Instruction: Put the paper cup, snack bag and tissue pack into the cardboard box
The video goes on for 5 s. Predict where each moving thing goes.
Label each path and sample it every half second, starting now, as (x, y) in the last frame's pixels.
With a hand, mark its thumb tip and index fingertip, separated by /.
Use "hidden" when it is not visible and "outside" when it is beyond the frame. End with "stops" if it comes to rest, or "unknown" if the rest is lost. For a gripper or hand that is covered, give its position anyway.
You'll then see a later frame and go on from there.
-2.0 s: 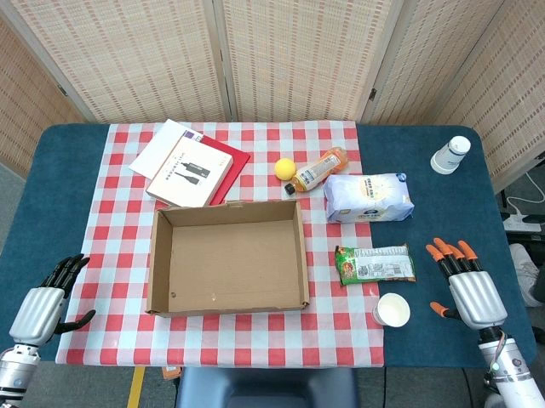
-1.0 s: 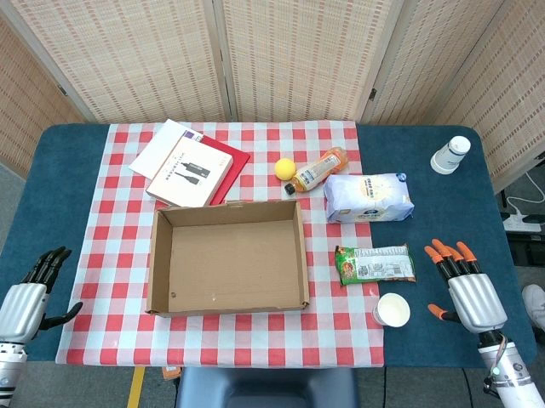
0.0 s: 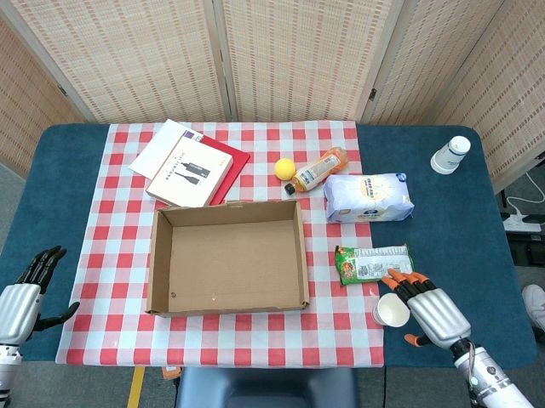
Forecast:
white paper cup: (391, 311) (391, 311) (391, 311) (391, 311) (393, 310) (395, 300) (352, 267) (274, 251) (232, 265) (223, 281) (221, 284)
right robot hand: (405, 337)/(382, 278) (394, 333)/(372, 280) (388, 333)/(370, 289) (386, 329)/(373, 294) (384, 328)/(375, 296) (385, 316)/(378, 288) (343, 282)/(333, 252) (268, 267)/(253, 236) (246, 266)/(221, 227) (299, 264)/(267, 209) (376, 280)/(353, 225)

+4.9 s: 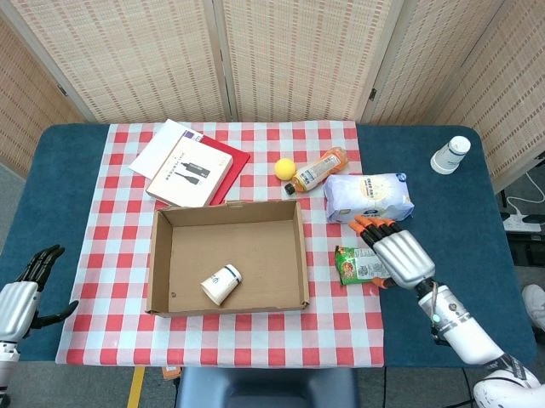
white paper cup: (221, 284) (221, 284) (221, 284) (221, 284) (221, 284) (221, 284) (221, 284) (221, 284) (220, 284) (219, 284) (206, 273)
green snack bag: (375, 264) (375, 264) (375, 264) (375, 264) (376, 264) (379, 268) (380, 264) (366, 253) (313, 233) (270, 260) (245, 278)
right robot hand: (373, 280)/(348, 223) (387, 283)/(371, 232) (386, 283)/(371, 236) (384, 284)/(371, 241) (381, 284)/(370, 246) (380, 283)/(373, 253) (382, 276)/(379, 252) (371, 266)/(366, 238) (323, 246)/(311, 212) (276, 258)/(249, 212) (274, 253)/(237, 198)

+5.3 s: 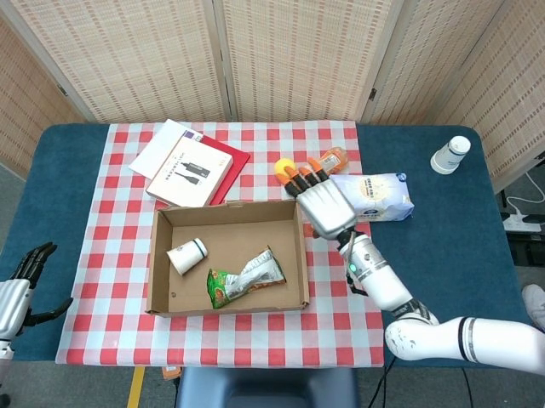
pale blue tissue pack: (368, 198) (368, 198) (368, 198) (368, 198) (368, 198) (368, 199) (367, 196) (347, 184) (294, 197) (231, 251) (240, 259)
left robot hand: (72, 298)/(57, 246) (75, 299)/(60, 247) (72, 298)/(58, 246) (73, 298)/(58, 246) (73, 297)/(58, 245) (72, 297)/(56, 245) (72, 297)/(57, 245) (72, 297)/(57, 245) (71, 297)/(55, 245) (67, 297)/(50, 244) (62, 295)/(44, 243)
right robot hand: (313, 235)/(277, 175) (361, 218)/(341, 157) (368, 209)/(353, 154) (375, 208)/(363, 156) (377, 214)/(365, 165) (371, 217)/(361, 173) (369, 214)/(362, 174) (355, 203)/(346, 161) (312, 215)/(295, 169) (259, 262)/(229, 217) (255, 267)/(219, 215)

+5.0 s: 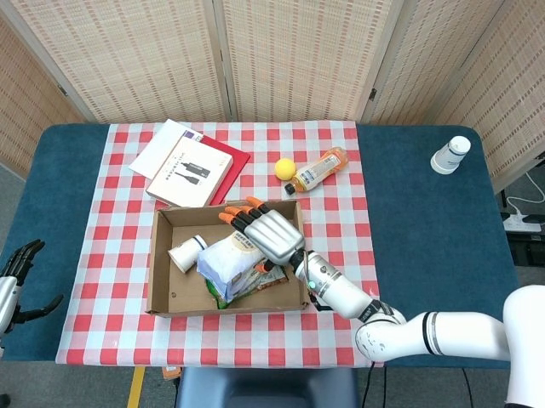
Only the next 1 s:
right robot hand: (255, 267)/(219, 215) (269, 254)/(232, 199) (423, 228)/(423, 161)

